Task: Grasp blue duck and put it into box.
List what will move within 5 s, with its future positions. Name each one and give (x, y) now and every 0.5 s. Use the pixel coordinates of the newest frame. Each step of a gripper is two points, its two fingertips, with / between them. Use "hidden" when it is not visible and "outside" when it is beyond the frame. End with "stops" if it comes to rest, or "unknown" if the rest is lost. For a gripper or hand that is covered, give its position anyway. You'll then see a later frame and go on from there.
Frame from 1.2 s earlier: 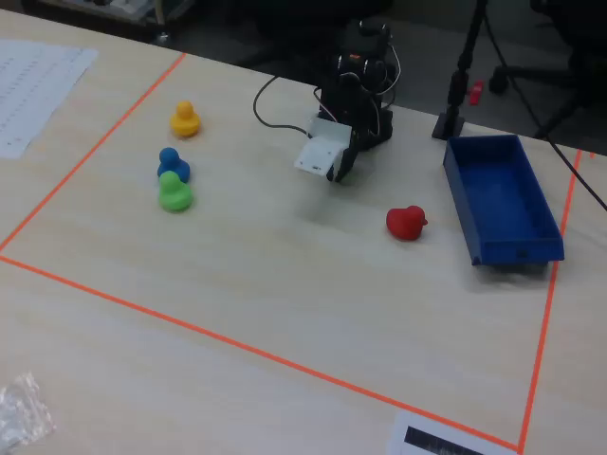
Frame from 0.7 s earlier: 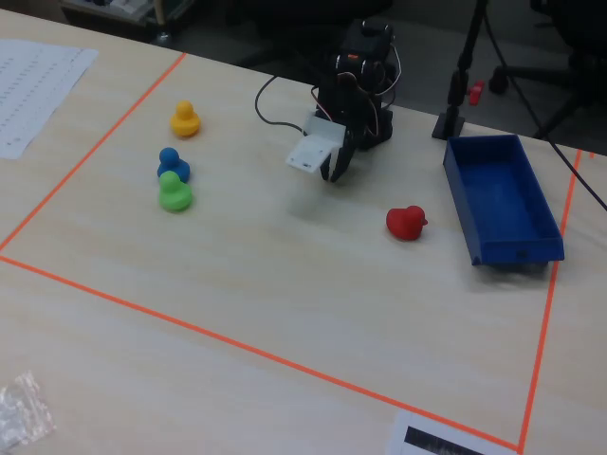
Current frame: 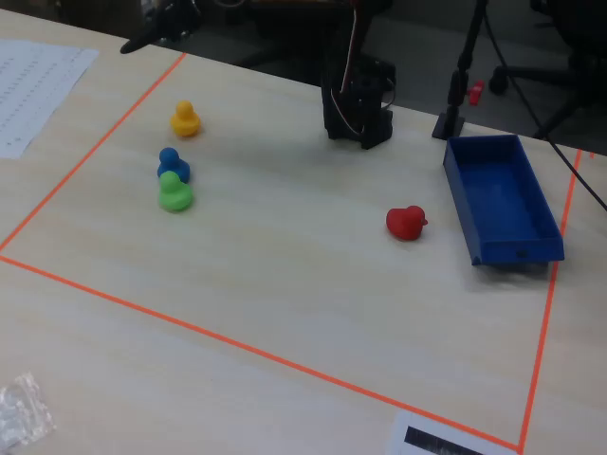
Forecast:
blue rubber duck: (174, 167) (174, 167) (174, 167) (174, 167) (174, 167) (173, 167) (173, 166) (237, 165) (343, 164) (448, 163) hidden
black robot gripper: (121, 50)/(122, 53) (131, 98)/(132, 100) (169, 150)/(171, 153) (159, 150)/(160, 153) (162, 156)/(160, 164) (168, 160)/(165, 173) (171, 162)/(169, 172) (234, 163)/(236, 171) (338, 165)/(347, 172) (442, 167)/(458, 174) (488, 187)/(505, 191)

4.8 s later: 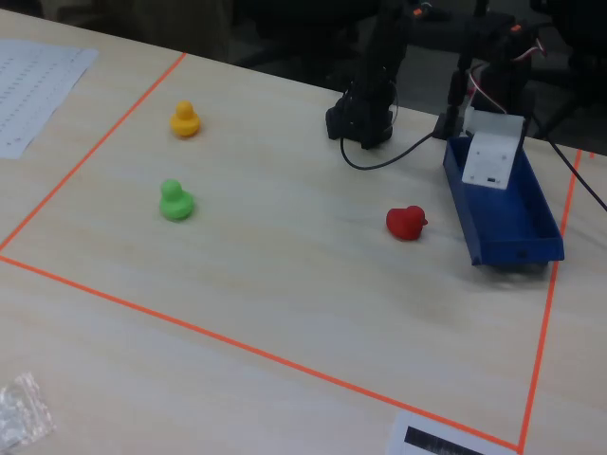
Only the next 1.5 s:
black robot gripper: (492, 175)/(509, 180) (461, 190)/(479, 194) (395, 186)/(412, 190) (351, 183)/(361, 185)

